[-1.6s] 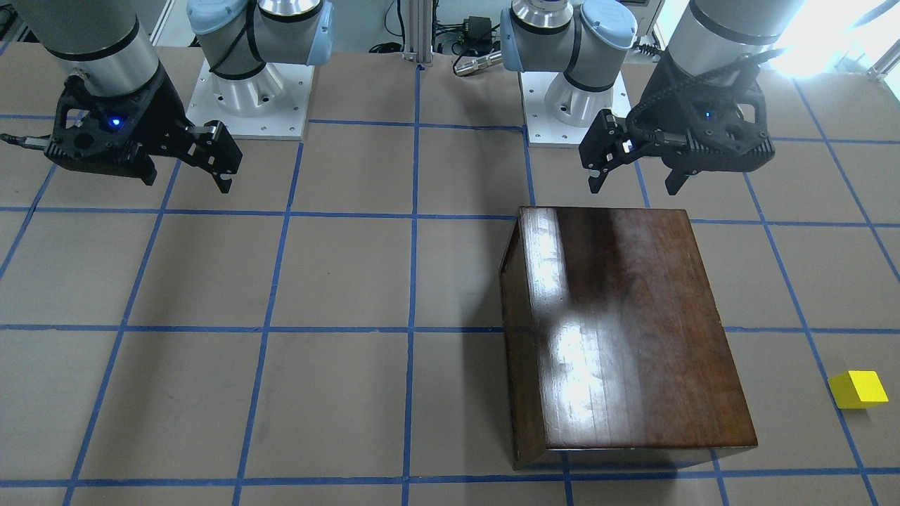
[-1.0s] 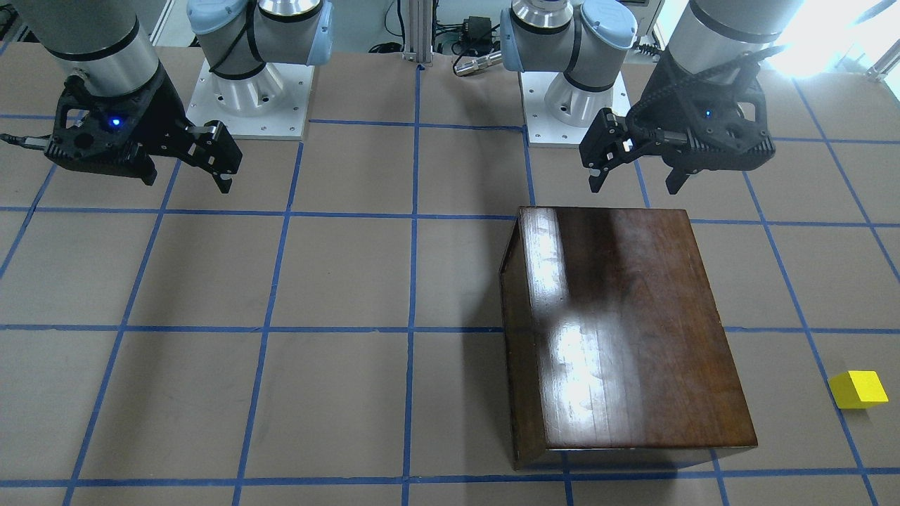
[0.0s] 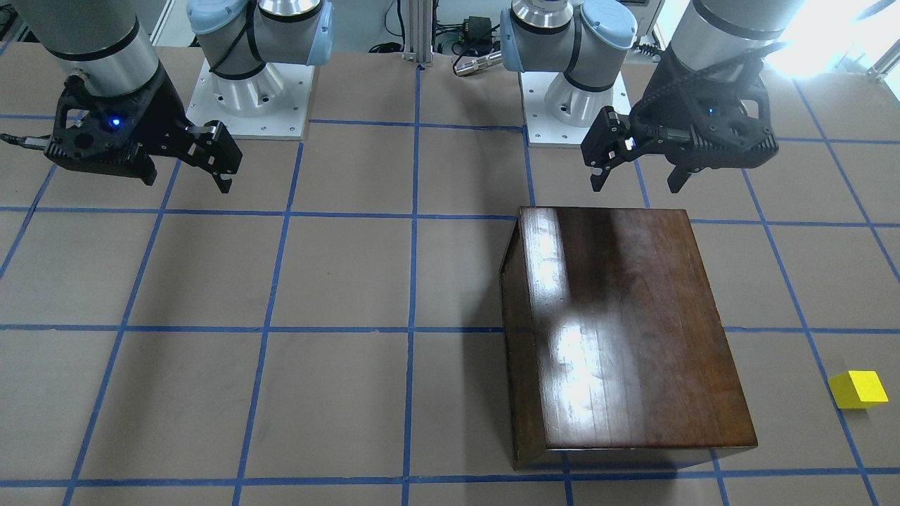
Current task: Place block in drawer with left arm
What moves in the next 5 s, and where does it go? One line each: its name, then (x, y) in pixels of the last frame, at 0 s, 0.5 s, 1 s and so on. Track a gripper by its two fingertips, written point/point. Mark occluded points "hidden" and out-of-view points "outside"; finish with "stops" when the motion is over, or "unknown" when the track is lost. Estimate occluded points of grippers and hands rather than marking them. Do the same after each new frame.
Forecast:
robot's left gripper: (667, 189)/(597, 188) (666, 189)/(596, 188) (672, 191)/(602, 190) (720, 208)/(653, 207) (793, 236)/(731, 235) (845, 271)/(791, 262) (850, 297)/(809, 283) (830, 315)/(798, 299) (790, 326)/(767, 309) (757, 330)/(735, 315) (750, 333)/(721, 318)

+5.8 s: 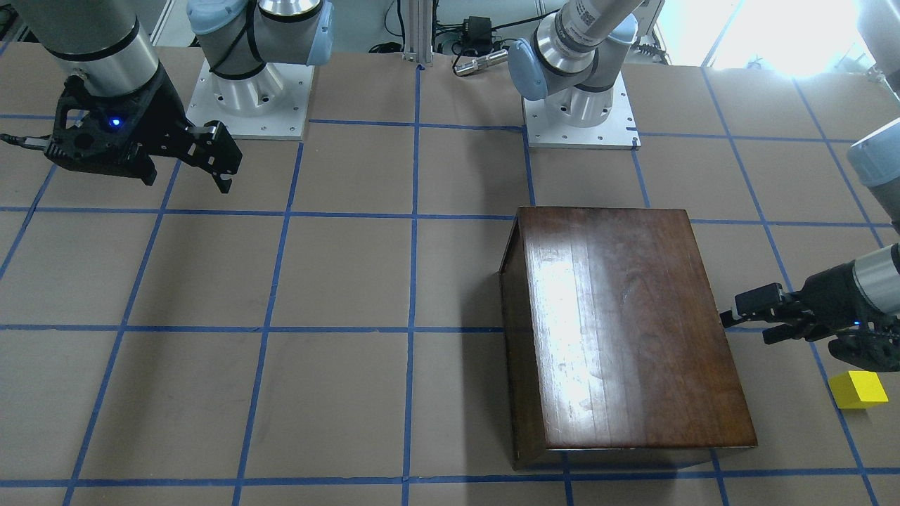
wooden drawer with white handle: hidden hidden hidden hidden (636, 332) (643, 332) (657, 332) (676, 332) (693, 332) (707, 332) (716, 332)
robot's left gripper: (761, 337)/(721, 322) (754, 337)/(714, 326) (750, 338)/(710, 328) (744, 344)/(704, 334) (743, 346)/(706, 337) (760, 345)/(721, 337) (775, 342)/(736, 333) (792, 336)/(753, 329) (812, 330)/(771, 324) (827, 324)/(784, 318) (850, 318)/(805, 313)

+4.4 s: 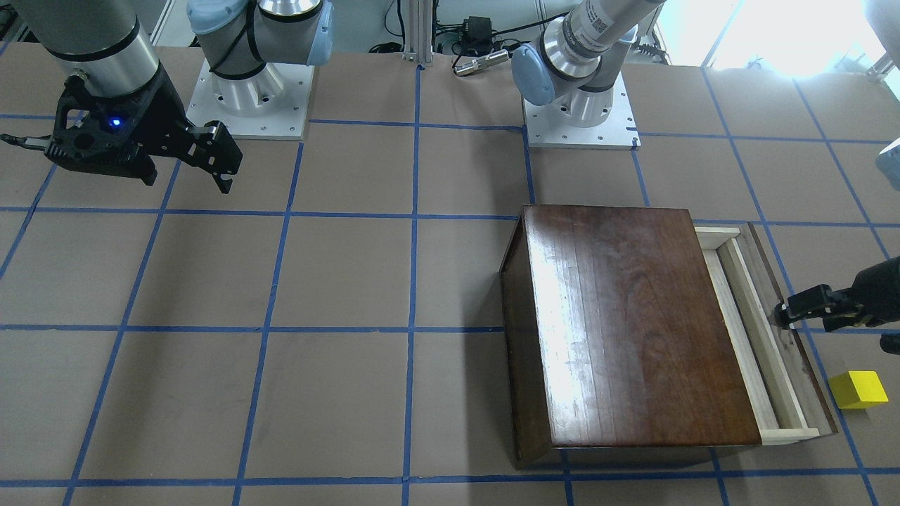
wooden drawer with white handle: (705, 332) (714, 332) (724, 332) stops
robot's left gripper: (822, 326)/(780, 320) (844, 320)/(800, 315) (859, 314)/(813, 310) (852, 314)/(807, 310) (891, 317)/(839, 313) outside/(868, 325) outside/(874, 344) outside/(863, 361) outside/(855, 373) (895, 379)/(849, 377) (889, 385)/(843, 383)

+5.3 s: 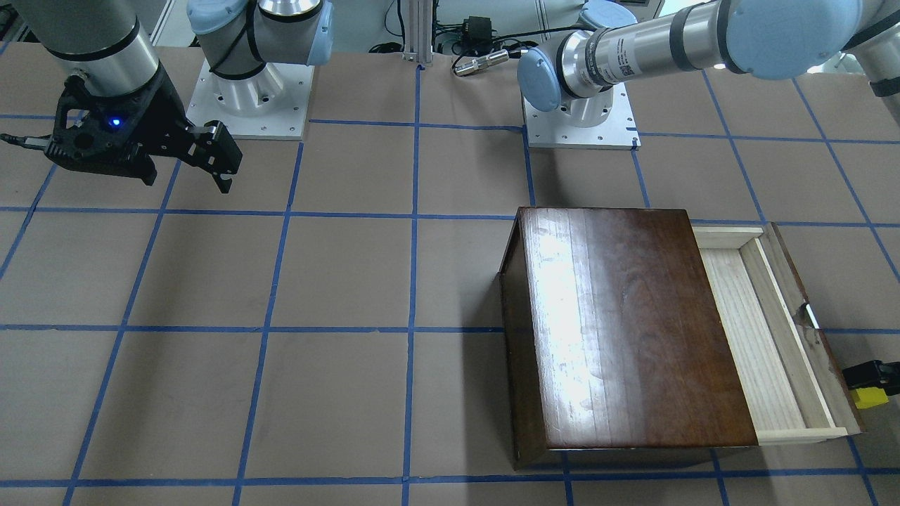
yellow block: (863, 389) (866, 390) (869, 391) (872, 389) (879, 377) (885, 364) (864, 334) (842, 310) (811, 317) (780, 324) (754, 330)
robot's left gripper: (884, 389)/(839, 387) (880, 391)/(837, 389) (868, 392)/(841, 391) (873, 392)/(846, 390) (893, 378)/(865, 377) outside/(873, 353) (898, 322)/(865, 318) (848, 310)/(815, 307) (797, 317)/(766, 317) (766, 326)/(736, 326) (758, 328)/(729, 328)

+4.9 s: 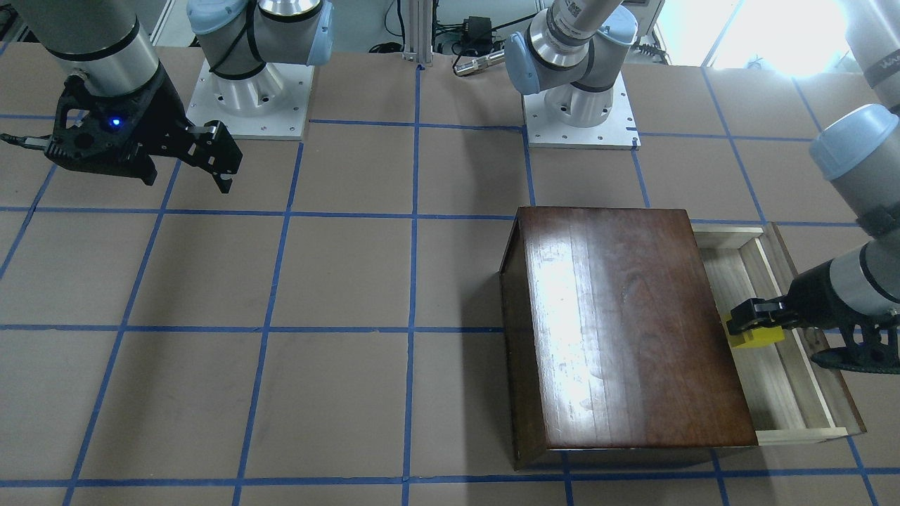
robot's left gripper: (759, 328)/(730, 328) (755, 332)/(725, 332) (775, 329)/(724, 330) (790, 314)/(736, 315) (805, 268)/(746, 268) (789, 217)/(725, 218) (709, 203)/(642, 206) (640, 203)/(571, 199) (655, 200)/(584, 196) stops

